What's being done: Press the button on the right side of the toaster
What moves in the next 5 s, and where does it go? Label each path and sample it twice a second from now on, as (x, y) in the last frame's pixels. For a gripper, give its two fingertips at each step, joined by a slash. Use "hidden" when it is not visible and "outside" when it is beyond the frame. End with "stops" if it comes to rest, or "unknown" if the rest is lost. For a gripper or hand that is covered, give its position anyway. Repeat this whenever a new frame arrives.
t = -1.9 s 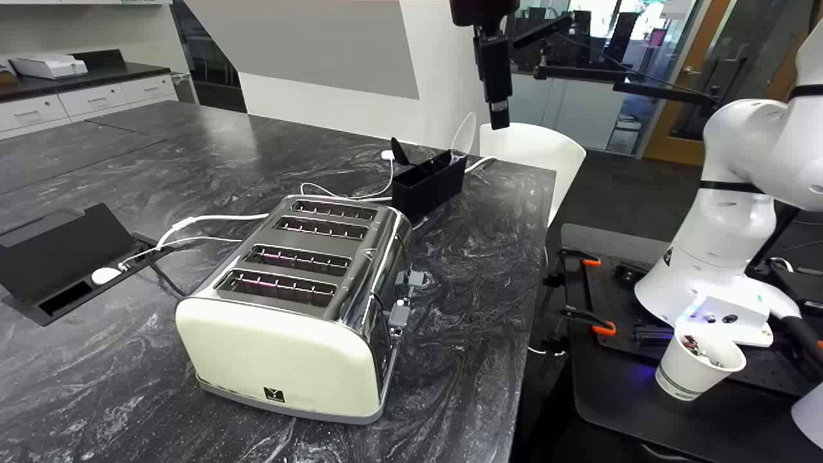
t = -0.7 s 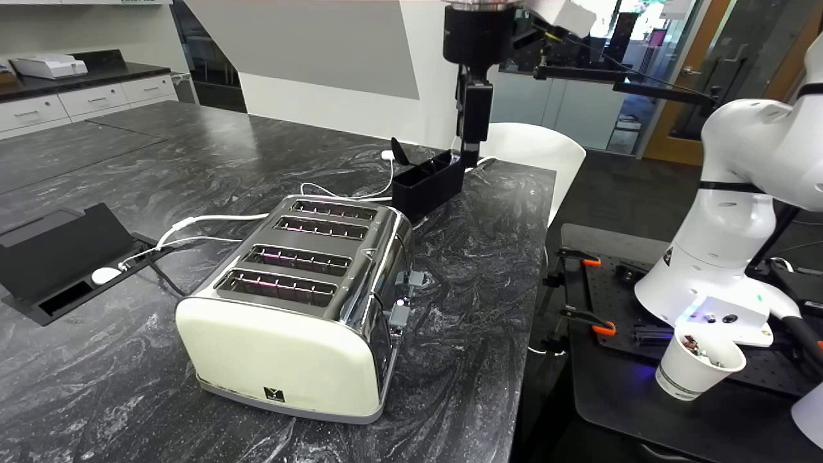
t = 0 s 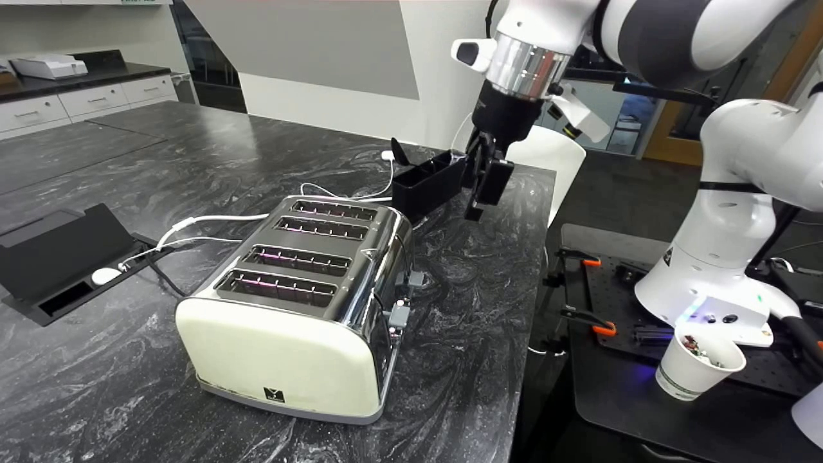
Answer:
gripper: (464, 186)/(470, 217) (465, 217)/(468, 230) (467, 238)/(467, 238) (457, 244)/(457, 245) (451, 254)/(451, 254) (443, 266)/(443, 266) (439, 273)/(439, 274) (435, 266)/(435, 267) (431, 264)/(431, 264) (435, 271)/(435, 271) (429, 273)/(429, 274)

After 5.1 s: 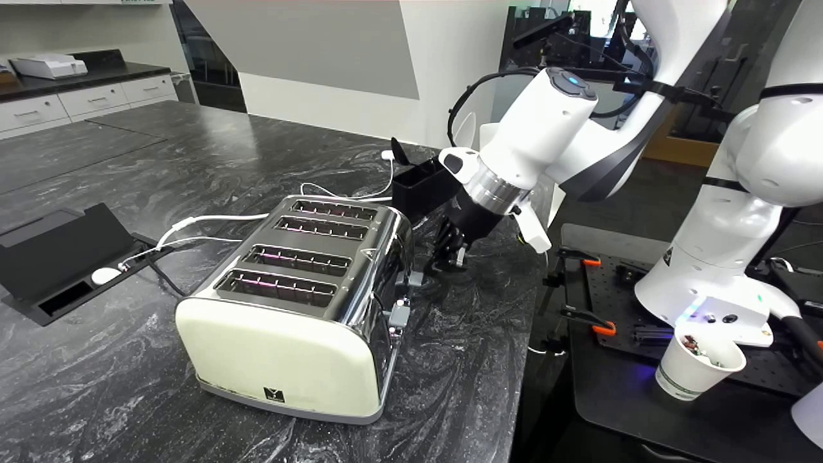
gray toaster lever: (417, 278) (417, 278) (417, 278) (417, 278) (417, 278) (417, 278) (417, 278) (417, 272) (417, 256) stops
gripper: (428, 273)/(428, 273) (423, 277)/(423, 277) (418, 286)/(418, 287) (418, 288)/(418, 288) (421, 286)/(421, 286) (424, 286)/(424, 286) (421, 286)/(421, 286) (419, 287)/(419, 287) (419, 287)/(419, 287) (440, 279)/(440, 279) (455, 233)/(455, 233)

